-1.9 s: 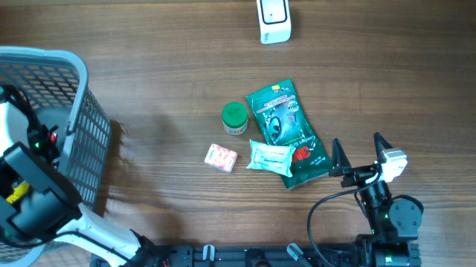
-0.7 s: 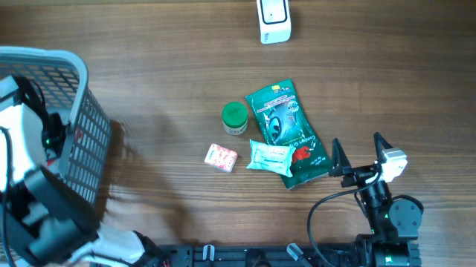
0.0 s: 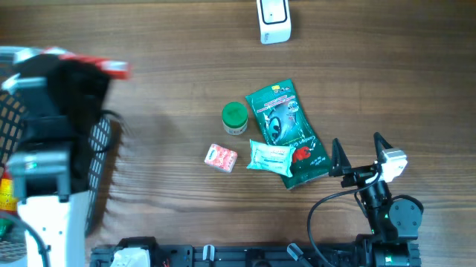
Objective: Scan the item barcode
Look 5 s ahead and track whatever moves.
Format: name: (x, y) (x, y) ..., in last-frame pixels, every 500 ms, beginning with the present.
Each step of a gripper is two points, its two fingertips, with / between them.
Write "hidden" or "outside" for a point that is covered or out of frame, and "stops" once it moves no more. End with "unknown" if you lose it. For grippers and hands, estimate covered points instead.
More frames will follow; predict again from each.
red stick sachet: (88, 62) (156, 82) (224, 103) (278, 112) (313, 116) (334, 119) stops
red sauce bottle with yellow label: (12, 197) (12, 197) (12, 197) (12, 197) (12, 197) (12, 197) (12, 197) (12, 197) (12, 197) (14, 191) (17, 182)
robot's left gripper: (98, 66)/(98, 66) (239, 91)/(239, 91) (254, 113)/(254, 113) (272, 102)/(272, 102) (334, 119)/(335, 119) (276, 89)/(314, 95) (20, 122)/(41, 72) (22, 206)/outside (24, 206)/outside (26, 206)/(11, 197) (47, 206)/(18, 185)

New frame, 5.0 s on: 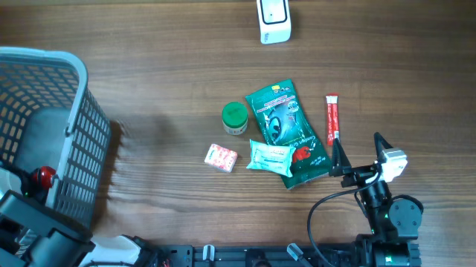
red sauce bottle with yellow label: (17, 182) (19, 173) (17, 150) (30, 77) (177, 54) (266, 85) (271, 106) stops
robot's left gripper: (47, 206)/(18, 185) (55, 192)/(41, 177) (43, 167)/(32, 148) (22, 85)/(11, 60) (209, 75)/(229, 66) (258, 111)/(278, 112) (257, 116)/(287, 121) (261, 94)/(299, 104) (202, 67)/(250, 76) (119, 120)/(167, 116) (97, 154)/(149, 146)
robot's right gripper: (336, 140)/(374, 134) (336, 139)/(374, 134) (336, 139)/(374, 134) (336, 140)/(374, 134) (336, 140)/(374, 134) (336, 140)/(374, 134) (336, 139)/(374, 134) (336, 140)/(374, 134) (336, 140)/(374, 134) (341, 136)/(354, 140) (330, 138)/(344, 148)

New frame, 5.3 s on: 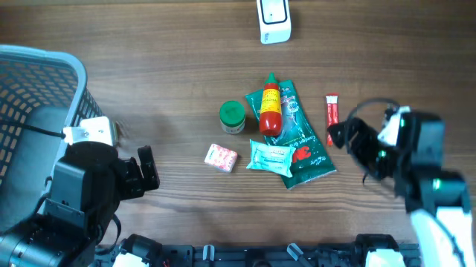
red sauce bottle with yellow label: (271, 106) (271, 106) (271, 106) (273, 112) (287, 134) (288, 141) (284, 143) (270, 139) (254, 127) (250, 119) (259, 118)
dark green glove package: (289, 133) (289, 133) (289, 133) (290, 136) (297, 148) (298, 152) stops
light teal wipes packet: (271, 158) (271, 158) (271, 158) (271, 160) (269, 171) (268, 174) (267, 175) stops
robot's right gripper: (331, 127)/(356, 149) (306, 105)/(335, 119) (259, 108)/(292, 114) (264, 115)/(287, 117) (279, 141)/(306, 143) (283, 141)/(310, 141) (288, 156)/(309, 153) (255, 153)/(275, 152) (246, 136)/(252, 142) (241, 115)/(247, 138) (243, 111)/(250, 137)

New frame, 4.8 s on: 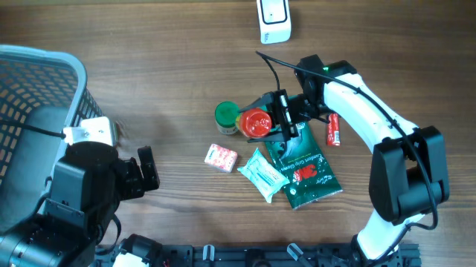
red sauce bottle with yellow label: (253, 122) (269, 111) (275, 116) (282, 121) (286, 122) (287, 122) (288, 125) (278, 136) (276, 131) stops
dark green glove package: (296, 152) (296, 152) (296, 152) (296, 152) (296, 152) (296, 152) (295, 155) (289, 159) (289, 160) (283, 162) (283, 162)
light teal wipes packet: (263, 175) (263, 175) (263, 175) (263, 175) (263, 175) (263, 175) (263, 175) (259, 179) (258, 179) (253, 181) (253, 181)
robot's right gripper: (240, 114)/(248, 139) (255, 100)/(260, 126) (268, 116)/(281, 126) (269, 134)/(287, 133) (286, 112)/(322, 108) (279, 133)/(303, 122) (281, 141)/(299, 133) (274, 149)/(290, 147) (269, 144)/(286, 143) (266, 142)/(283, 143) (255, 137)/(284, 137)

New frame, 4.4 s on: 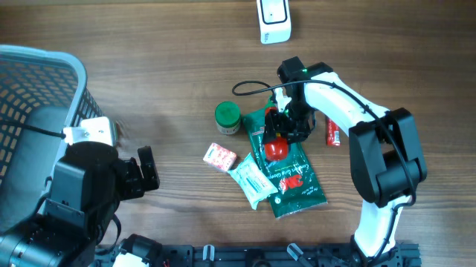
red sauce bottle with yellow label: (274, 131) (274, 131) (274, 131) (274, 131) (273, 129) (275, 125) (279, 101) (285, 68) (291, 36) hidden hidden
robot's right gripper: (266, 142)/(283, 143) (256, 139)/(286, 140) (268, 116)/(304, 117) (259, 143)/(293, 141) (252, 151)/(285, 148) (263, 147)/(282, 148) (250, 137)/(265, 138) (260, 149)/(265, 141) (279, 66)/(299, 55) (285, 35)/(305, 26) (288, 32)/(305, 21)

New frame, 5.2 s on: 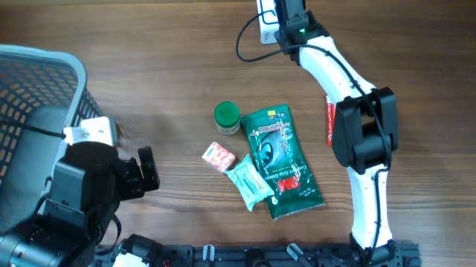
red stick sachet: (332, 119) (332, 119) (332, 119) (332, 119) (332, 119) (332, 119) (333, 120) (338, 124) (316, 127) (309, 99) (283, 49)
robot's right gripper: (294, 36)/(311, 24) (443, 71)/(467, 71) outside (448, 48)/outside (337, 85)/(368, 90) (329, 106)/(345, 109) (333, 114)/(333, 114) (350, 114)/(350, 114) (326, 127)/(326, 128) (327, 90)/(327, 91) (286, 32)/(286, 32)

